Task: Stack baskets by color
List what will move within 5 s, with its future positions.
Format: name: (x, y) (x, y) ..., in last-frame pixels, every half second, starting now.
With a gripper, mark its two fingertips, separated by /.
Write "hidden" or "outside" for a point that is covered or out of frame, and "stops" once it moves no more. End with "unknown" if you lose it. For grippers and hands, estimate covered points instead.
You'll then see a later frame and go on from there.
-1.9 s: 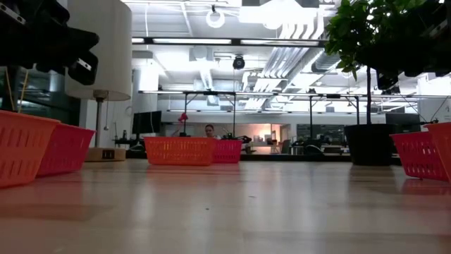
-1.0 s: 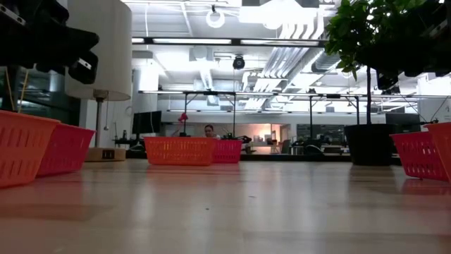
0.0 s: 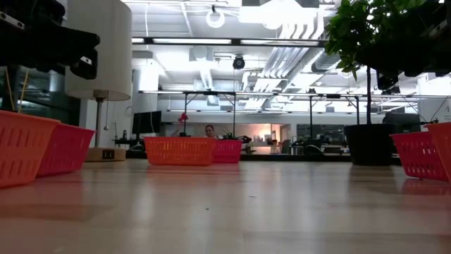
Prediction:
red plastic basket: (428, 156) (428, 156) (428, 156) (431, 155) (434, 153) (435, 155) (435, 155) (435, 155) (426, 148) (361, 106) (230, 57)
robot's right gripper: (355, 58)/(355, 58) outside/(353, 0) (372, 41)/(362, 57) (449, 97)/(432, 107) (435, 138)/(415, 135) (433, 123)/(411, 125) outside/(427, 148) (445, 148)/(422, 149) (434, 149)/(431, 149) (318, 72)/(318, 72) (240, 56)/(240, 56)

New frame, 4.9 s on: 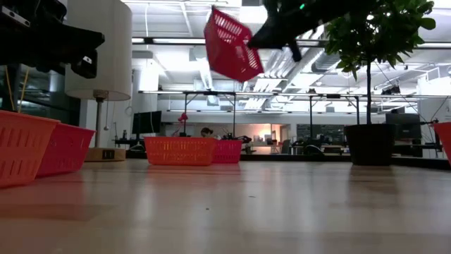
red plastic basket: (232, 45) (222, 104) (222, 125) (222, 135) (222, 149) stops
red plastic basket: (55, 149) (55, 149) (55, 149) (55, 149) (55, 149) (55, 149) (55, 149) (55, 149) (55, 149) (56, 149) (83, 97)
robot's left gripper: (102, 38)/(102, 38) (102, 38)/(102, 38) (102, 38)/(102, 38) (102, 38)/(102, 38) (103, 38)/(103, 38) (110, 42)/(110, 42) (113, 47)/(108, 41) (112, 69)/(94, 55) (86, 142)/(67, 145) (72, 158)/(62, 160) (128, 79)/(128, 79)
robot's right gripper: (245, 49)/(245, 49) (231, 102)/(231, 102) (236, 116)/(236, 116) (231, 114)/(238, 118) (245, 98)/(255, 99) (289, 47)/(288, 59) (294, 43)/(292, 54) stops

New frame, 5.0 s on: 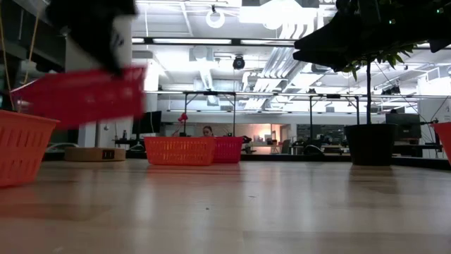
red plastic basket: (83, 97) (132, 107) (182, 116) (222, 124) (223, 127) (224, 131) (224, 135) (224, 136) (225, 146) stops
robot's left gripper: (128, 79)/(128, 79) (212, 35)/(212, 35) (214, 92)/(214, 92) (208, 119)/(208, 119) (211, 119)/(212, 118) (216, 105)/(226, 100) (210, 85)/(217, 83) (212, 107)/(212, 107) (213, 124)/(213, 124) (237, 49)/(237, 49) (190, 27)/(190, 27)

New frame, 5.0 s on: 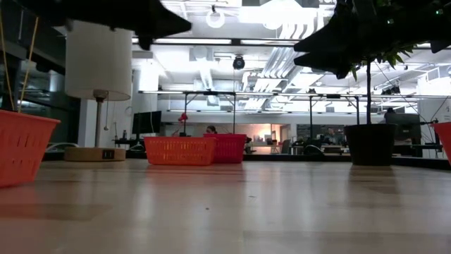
yellow plastic basket: hidden hidden hidden hidden hidden hidden hidden hidden hidden (97, 24) (154, 49)
robot's left gripper: (190, 27)/(190, 27) (158, 25)/(158, 25) (157, 27)/(157, 27) (139, 26)/(132, 19) (8, 79)/outside outside outside outside outside (56, 8)/(55, 8) (186, 29)/(186, 29)

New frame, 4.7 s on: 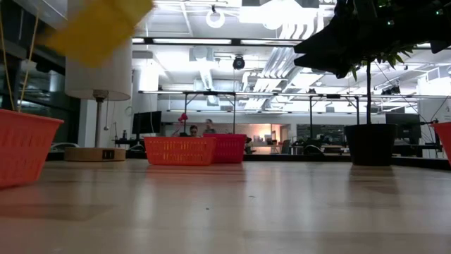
yellow plastic basket: (97, 24) (192, 66) (182, 108) (180, 123) (180, 124) (182, 124) (181, 141) (180, 150) stops
robot's left gripper: (127, 5)/(127, 5) (194, 46)/(194, 46) (189, 90)/(189, 90) (189, 106)/(189, 106) (190, 108)/(190, 108) (192, 109)/(192, 109) (195, 108)/(192, 110) (198, 103)/(195, 107) (232, 52)/(234, 54) outside outside
robot's right gripper: (294, 51)/(294, 62) (294, 52)/(294, 63) (295, 55)/(295, 66) (296, 59)/(296, 69) stops

